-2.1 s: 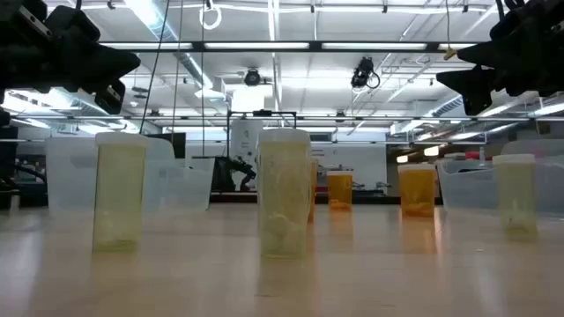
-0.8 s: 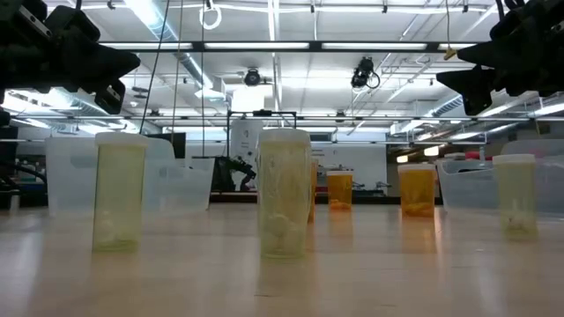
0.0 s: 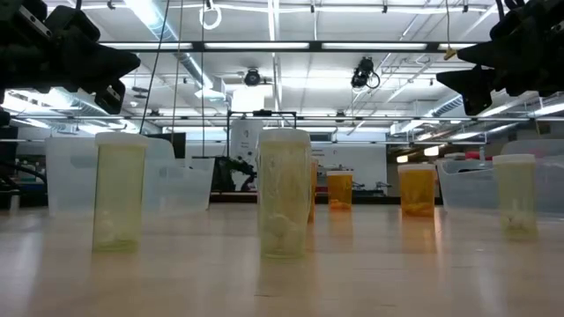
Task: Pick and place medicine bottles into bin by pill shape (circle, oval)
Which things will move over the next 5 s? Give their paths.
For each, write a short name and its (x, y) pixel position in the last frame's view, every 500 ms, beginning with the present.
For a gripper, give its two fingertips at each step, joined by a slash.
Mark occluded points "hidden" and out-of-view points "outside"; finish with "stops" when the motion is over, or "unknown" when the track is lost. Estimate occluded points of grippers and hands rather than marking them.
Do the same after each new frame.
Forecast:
robot's right gripper: (454, 59)/(435, 79) (454, 59)/(435, 79) (454, 59)/(435, 79) (454, 59)/(435, 79) (454, 59)/(435, 79) (453, 19)/(434, 44) (456, 2)/(437, 25) (437, 28)/(425, 51) (396, 45)/(392, 61) (366, 41)/(368, 55) (353, 66)/(358, 76)

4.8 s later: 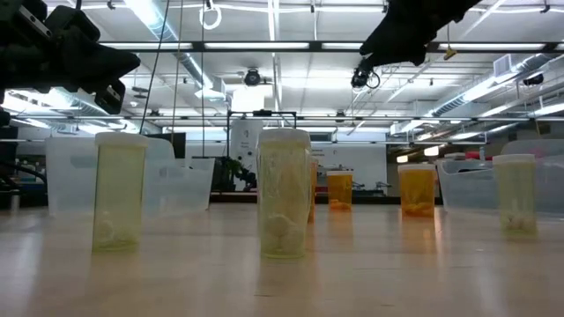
robot's right gripper: (359, 56)/(363, 68) (344, 72)/(349, 79) (345, 72)/(351, 79) (337, 77)/(340, 82) (353, 101)/(355, 105) (361, 124)/(361, 127) (379, 144)/(376, 144) (382, 146)/(378, 147) (412, 179)/(405, 177) (418, 188)/(411, 185) (420, 199)/(415, 195)

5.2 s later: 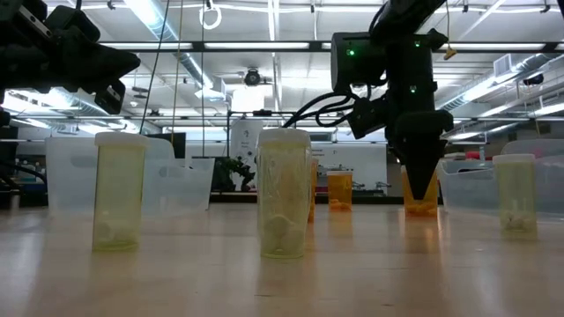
orange pill bottle with white cap: (420, 190) (420, 190) (421, 177) (432, 151) (452, 125) (468, 124) (503, 156) (508, 181) stops
robot's right gripper: (418, 198)/(414, 196) (419, 198)/(415, 196) (420, 187)/(415, 187) (420, 144)/(418, 150) (450, 126)/(448, 133) (468, 129)/(465, 134) (510, 174)/(511, 176) (503, 183)/(504, 185) stops

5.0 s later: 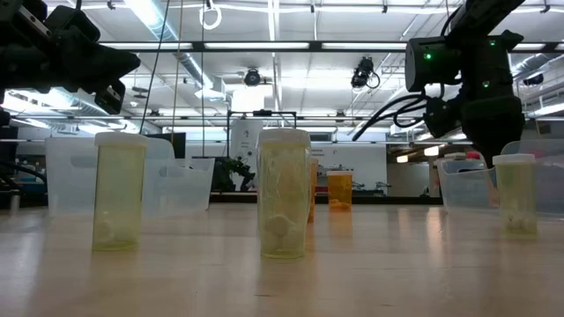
orange pill bottle with white cap: (506, 183) (509, 184) (512, 185) (515, 186) (515, 186) (515, 186) (515, 186) (517, 186) stops
robot's right gripper: (501, 186)/(502, 189) (501, 186)/(501, 189) (507, 187)/(506, 188) (510, 188)/(508, 185) (512, 188)/(511, 184) (512, 188)/(511, 184) (487, 175)/(487, 172) (502, 174)/(496, 167) (497, 173)/(494, 168) (440, 155)/(440, 152) (358, 145)/(358, 143)

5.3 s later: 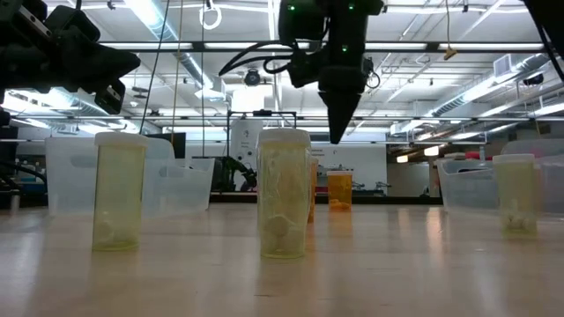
orange pill bottle with white cap: (339, 191) (339, 191) (339, 191) (339, 191) (343, 190) (360, 183) (373, 140) (429, 122) (468, 148) (481, 173) (480, 186)
robot's right gripper: (334, 143)/(335, 142) (318, 161)/(319, 159) (316, 174)/(317, 171) (335, 191)/(335, 188) (336, 191)/(337, 189) (357, 183)/(357, 182) (369, 142)/(370, 144) (425, 122)/(426, 127) (479, 156)/(480, 156) (470, 179)/(470, 178) (474, 188)/(477, 187)

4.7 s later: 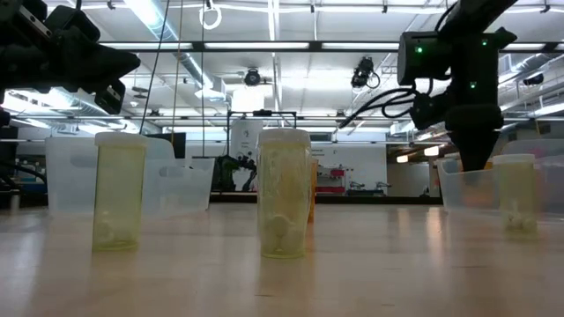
orange pill bottle with white cap: (298, 190) (298, 190) (298, 190) (298, 190) (298, 190) (298, 190) (300, 190) (303, 188) (320, 178) (344, 159) (376, 126)
robot's right gripper: (471, 185)/(472, 184) (475, 187)/(478, 187) (443, 145)/(449, 147) (395, 135)/(398, 138) (305, 126)/(308, 134) (250, 146)/(251, 150) (280, 178)/(276, 175) (297, 193)/(291, 189) (315, 193)/(308, 189) (332, 157)/(326, 154) (374, 132)/(372, 133)

